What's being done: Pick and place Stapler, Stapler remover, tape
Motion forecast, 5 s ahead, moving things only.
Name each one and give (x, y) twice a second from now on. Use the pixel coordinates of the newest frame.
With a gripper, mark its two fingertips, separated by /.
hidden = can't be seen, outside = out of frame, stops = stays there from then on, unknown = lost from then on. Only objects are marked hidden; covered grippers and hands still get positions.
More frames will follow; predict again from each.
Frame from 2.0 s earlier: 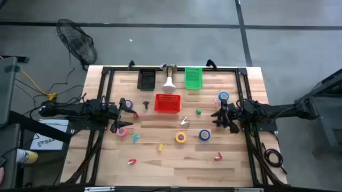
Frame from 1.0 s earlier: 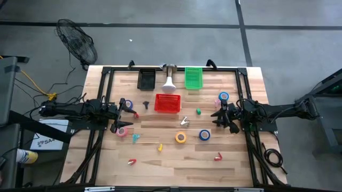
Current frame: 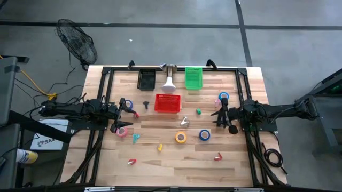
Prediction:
robot's right gripper: (212, 122)/(211, 116) (214, 126)/(212, 120) (211, 113)/(211, 108) (214, 98)/(216, 95) (219, 92)/(223, 91) (217, 97)/(222, 96) (216, 102)/(221, 102) (215, 104)/(220, 104) (212, 105)/(217, 104) stops

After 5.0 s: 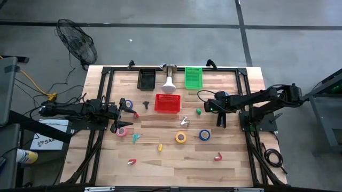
light blue tape roll: (224, 97) hidden hidden (224, 97) (224, 97) hidden hidden hidden hidden hidden (199, 88)
robot's right gripper: (215, 104)/(218, 104) (212, 103)/(213, 103) (201, 85)/(202, 84) (196, 83)/(196, 83) (195, 83)/(198, 80) (212, 82)/(218, 80) (218, 95)/(223, 94) (218, 100)/(223, 98) (219, 99)/(221, 99) (216, 97)/(216, 96) (202, 91)/(203, 90)

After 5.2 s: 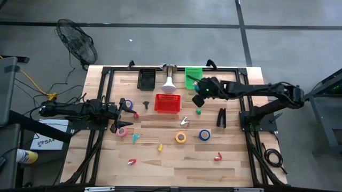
light blue tape roll: (199, 88) (192, 91) (185, 93) (173, 97) (166, 100) (166, 100) (168, 97) (170, 95) (169, 96) (168, 98) (166, 100)
robot's left gripper: (136, 114)/(133, 124) (135, 117)/(131, 125) (135, 110)/(134, 118) (132, 98)/(132, 108) (134, 92)/(137, 101) (149, 85)/(153, 95) (163, 84)/(166, 94) (162, 85)/(165, 95) (163, 87)/(165, 97) (164, 88)/(165, 98) (165, 95)/(165, 95)
robot's right gripper: (196, 92)/(197, 91) (190, 96)/(190, 95) (183, 98)/(183, 97) (171, 104)/(171, 103) (165, 106)/(165, 104) (167, 108)/(167, 106) (167, 107)/(166, 105) (169, 103)/(169, 102) (170, 104)/(170, 102) (167, 107)/(167, 106) (167, 107)/(167, 105)

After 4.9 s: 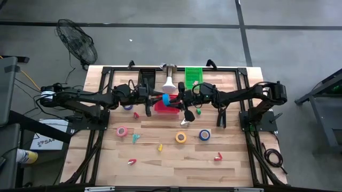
light blue tape roll: (166, 100) (166, 99) (160, 84) (154, 82) (148, 79) (145, 78) (147, 77) stops
robot's left gripper: (165, 94)/(165, 95) (165, 95)/(165, 95) (155, 81)/(155, 81) (143, 76)/(143, 76) (139, 77)/(139, 77) (142, 78)/(142, 78) (142, 76)/(143, 77) (140, 71)/(144, 73) (144, 70)/(147, 72) (148, 70)/(151, 73) (147, 70)/(151, 73)
robot's right gripper: (167, 107)/(167, 105) (167, 107)/(166, 103) (170, 98)/(172, 90) (174, 93)/(177, 87) (180, 95)/(183, 89) (187, 93)/(191, 87) (191, 93)/(195, 87) (191, 96)/(195, 90) (197, 108)/(199, 103) (204, 132)/(204, 125) (206, 141)/(205, 134)

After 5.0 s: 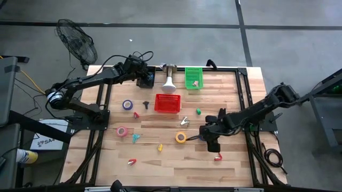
dark blue tape roll: hidden hidden hidden hidden (177, 105) (176, 100) (174, 95) (171, 94) (170, 94) (171, 90) (160, 82)
robot's left gripper: (147, 70)/(151, 73) (147, 70)/(151, 74) (147, 71)/(151, 74) (154, 74)/(156, 78) (167, 80)/(168, 85) (171, 85)/(171, 91) (172, 85)/(171, 92) (172, 87)/(172, 92) (172, 89)/(172, 90) (172, 86)/(172, 87) (154, 72)/(155, 72)
robot's right gripper: (206, 141)/(205, 134) (205, 144)/(205, 139) (205, 142)/(205, 141) (193, 131)/(193, 130) (178, 114)/(177, 113) (175, 104)/(175, 103) (172, 101)/(172, 100) (170, 101)/(170, 99) (170, 101)/(170, 99) (170, 100)/(171, 91) (177, 97)/(179, 88)

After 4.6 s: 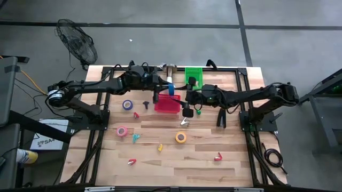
dark blue tape roll: (171, 90) (157, 80) (146, 74) (146, 78) (146, 80) stops
purple tape roll: (128, 105) (128, 105) (128, 105) (128, 105) (128, 105) (128, 105) (128, 105) (128, 105) (128, 105) (133, 97) (142, 84)
robot's left gripper: (171, 84)/(171, 84) (151, 71)/(151, 71) (141, 72)/(142, 72) (142, 78)/(143, 79) (142, 78)/(144, 80) (138, 77)/(142, 79) (125, 91)/(129, 95) (122, 100)/(126, 104) (122, 103)/(125, 104) (126, 102)/(126, 102) (138, 82)/(138, 82)
robot's right gripper: (172, 99)/(174, 90) (177, 97)/(180, 88) (177, 97)/(180, 89) (178, 98)/(180, 89) (178, 98)/(180, 90) stops

